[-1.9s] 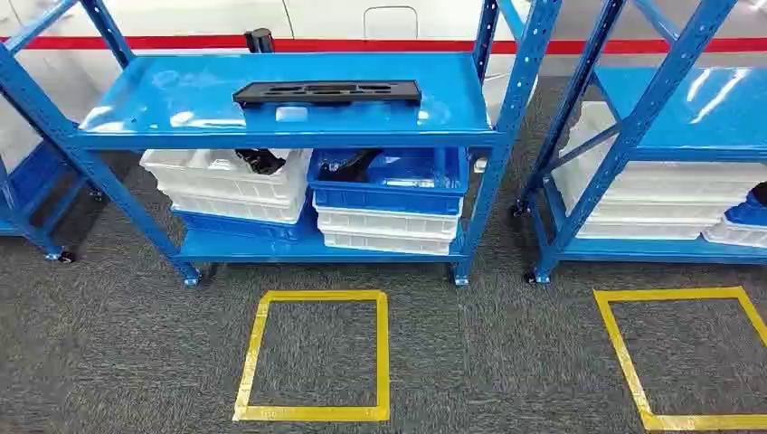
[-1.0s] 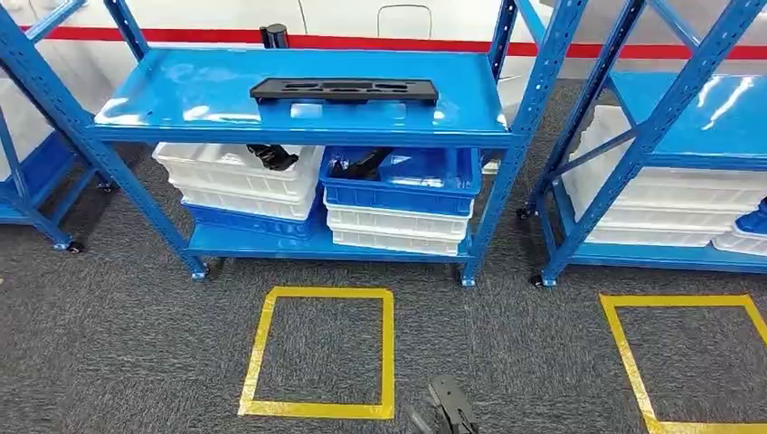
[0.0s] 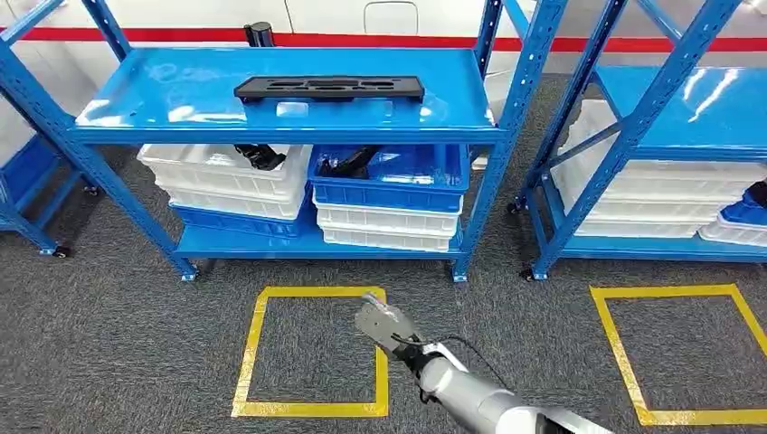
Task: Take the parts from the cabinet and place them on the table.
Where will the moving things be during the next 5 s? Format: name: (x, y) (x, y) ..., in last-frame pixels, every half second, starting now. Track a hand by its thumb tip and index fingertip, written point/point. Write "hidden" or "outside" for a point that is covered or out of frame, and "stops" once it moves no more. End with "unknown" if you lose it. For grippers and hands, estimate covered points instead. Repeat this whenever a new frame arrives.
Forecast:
black plastic license plate bracket: (330, 88) (325, 89) (319, 90) (311, 91) (323, 91) (321, 102) (327, 121) (338, 146) (361, 166) (372, 193) (386, 213)
right robot hand: (357, 321)/(363, 297) (348, 316)/(349, 279) (339, 315)/(335, 264) (334, 326)/(319, 263) (333, 323)/(308, 248) (336, 323)/(307, 245) (340, 324)/(309, 244) (340, 328)/(310, 249) stops

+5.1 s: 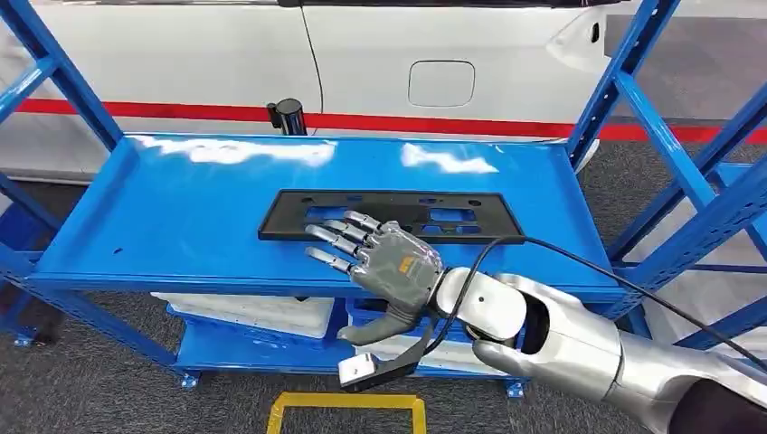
black plastic license plate bracket: (391, 216) (362, 227) (370, 231) (341, 239) (356, 241) (364, 248) (285, 198) (342, 113) (414, 139) (441, 147) (455, 144)
right robot hand: (338, 333)/(307, 251) (345, 319)/(319, 241) (379, 287)/(367, 221) (408, 268)/(400, 214) (415, 259)/(407, 224) (419, 257)/(415, 231) (392, 240)/(386, 209) (355, 252)/(384, 219) (366, 323)/(401, 301) (377, 327)/(413, 310) (385, 311)/(422, 297)

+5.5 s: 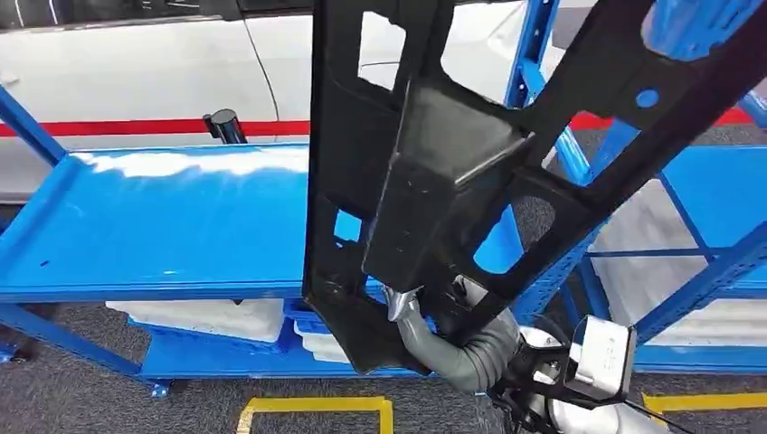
black plastic license plate bracket: (470, 141) (481, 136) (492, 131) (499, 131) (505, 134) (513, 133) (515, 135) (515, 123) (527, 120) (557, 126) (590, 150)
right robot hand: (393, 295)/(431, 283) (397, 289)/(435, 279) (402, 283)/(439, 274) (406, 282)/(443, 274) (409, 282)/(447, 276) (412, 279)/(450, 273) (411, 280)/(450, 274) (414, 275)/(451, 268) (418, 275)/(455, 267) (427, 273)/(465, 271) (440, 284)/(482, 282)

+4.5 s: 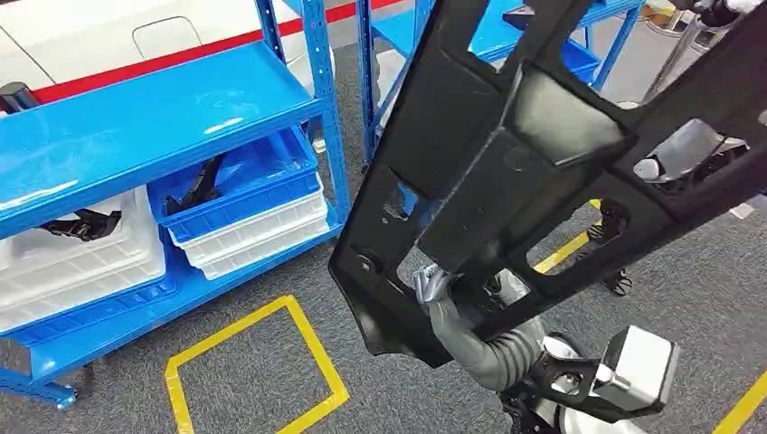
black plastic license plate bracket: (557, 126) (590, 150) (666, 216) (705, 310) (719, 292) (719, 284) (719, 276) (718, 266) (701, 270) (686, 298) (694, 307)
right robot hand: (427, 273)/(465, 271) (440, 284)/(482, 282) (460, 310)/(502, 311) (464, 323)/(508, 319) (472, 318)/(516, 310) (473, 315)/(516, 305) (474, 311)/(517, 300) (478, 306)/(521, 295) (488, 303)/(529, 297) (491, 308)/(528, 306) (501, 311)/(536, 311)

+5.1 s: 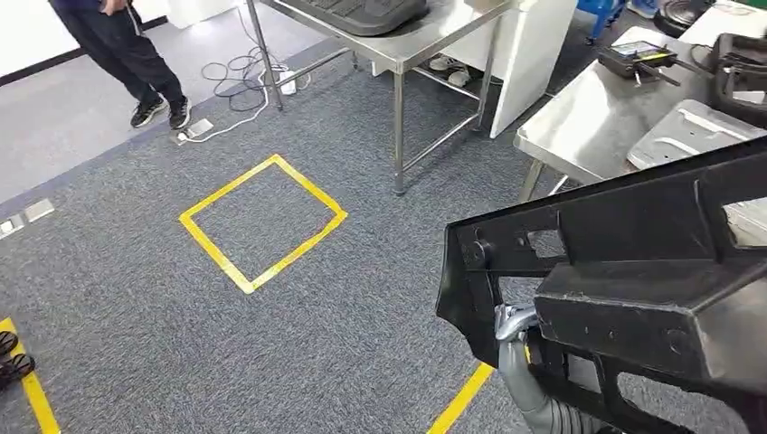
black plastic license plate bracket: (695, 309) (683, 323) (707, 300) (702, 297) (696, 294) (689, 294) (687, 297) (673, 298) (666, 299) (659, 300) (662, 303)
right robot hand: (503, 312)/(538, 312) (507, 315)/(541, 317) (527, 307)/(562, 303) (532, 305)/(566, 301) (537, 303)/(570, 299) (538, 301)/(570, 299) (534, 301)/(566, 298) (530, 302)/(560, 298) (527, 301)/(557, 296) stops

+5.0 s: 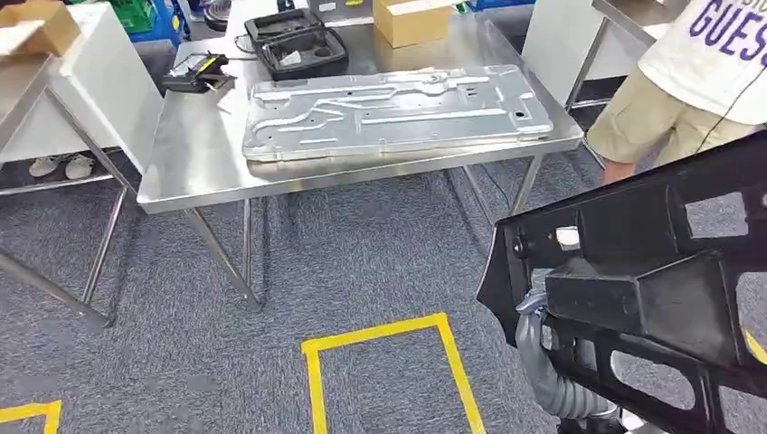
black plastic license plate bracket: (662, 303) (658, 302) (661, 300) (661, 297) (659, 292) (645, 296) (653, 234) (573, 168) (590, 201) (580, 204) (545, 201)
right robot hand: (524, 302)/(554, 296) (522, 300)/(552, 294) (521, 300)/(551, 294) (520, 301)/(550, 293) (518, 300)/(548, 292) (517, 303)/(544, 294) (533, 291)/(563, 288) (623, 271)/(644, 247) (651, 246)/(665, 224) (616, 228)/(620, 195) (578, 221)/(578, 186)

